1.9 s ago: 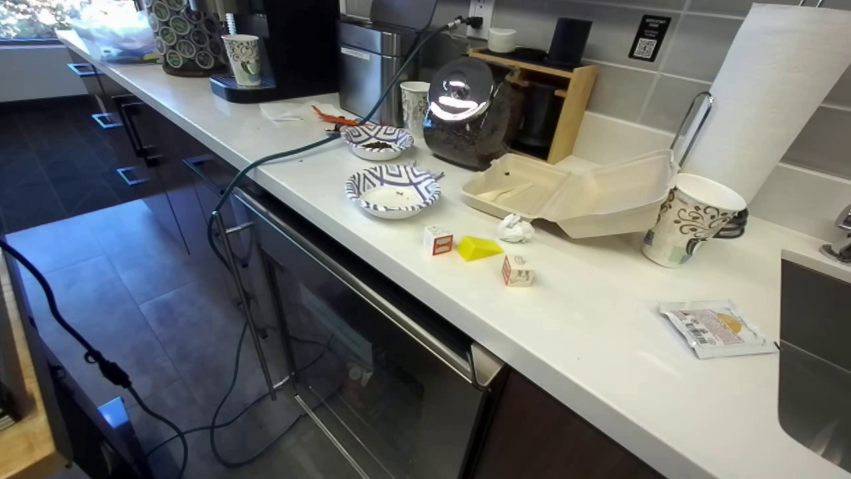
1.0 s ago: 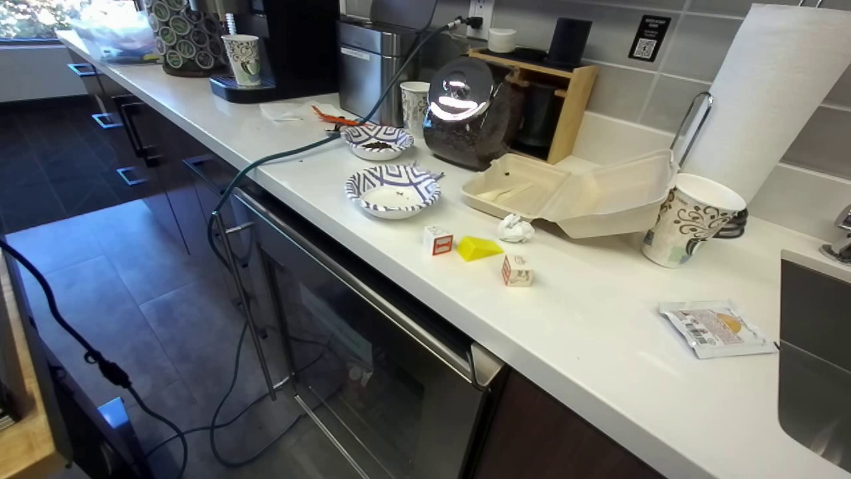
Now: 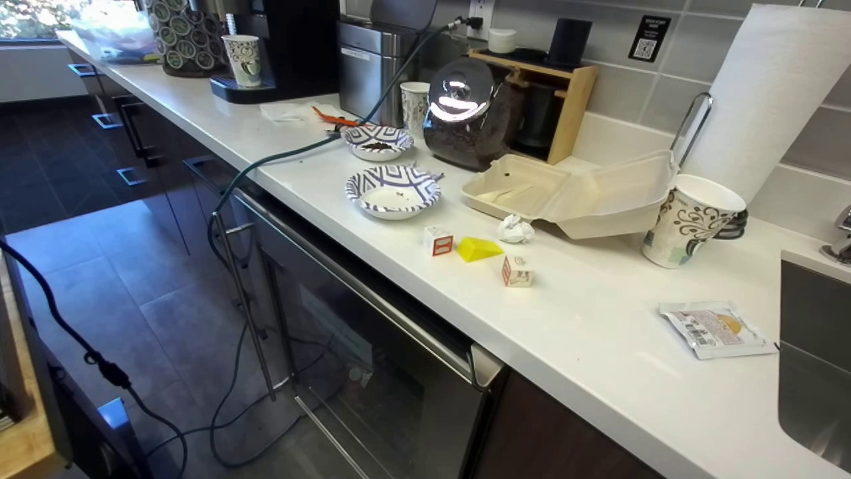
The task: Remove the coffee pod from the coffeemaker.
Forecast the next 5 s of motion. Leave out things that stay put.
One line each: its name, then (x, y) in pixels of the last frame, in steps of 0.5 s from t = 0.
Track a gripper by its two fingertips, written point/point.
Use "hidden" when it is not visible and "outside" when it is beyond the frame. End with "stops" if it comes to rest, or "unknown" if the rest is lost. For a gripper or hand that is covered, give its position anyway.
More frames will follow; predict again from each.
white coffee pod: hidden hidden hidden hidden (234, 38) (241, 55) (254, 78) (271, 107) (281, 118) stops
black robot gripper: outside outside outside outside (222, 30)/(240, 25) (228, 47)/(246, 42) (242, 71)/(261, 65) (260, 100)/(278, 94) (267, 112)/(287, 105) (251, 95)/(282, 85) (181, 71)/(219, 65)

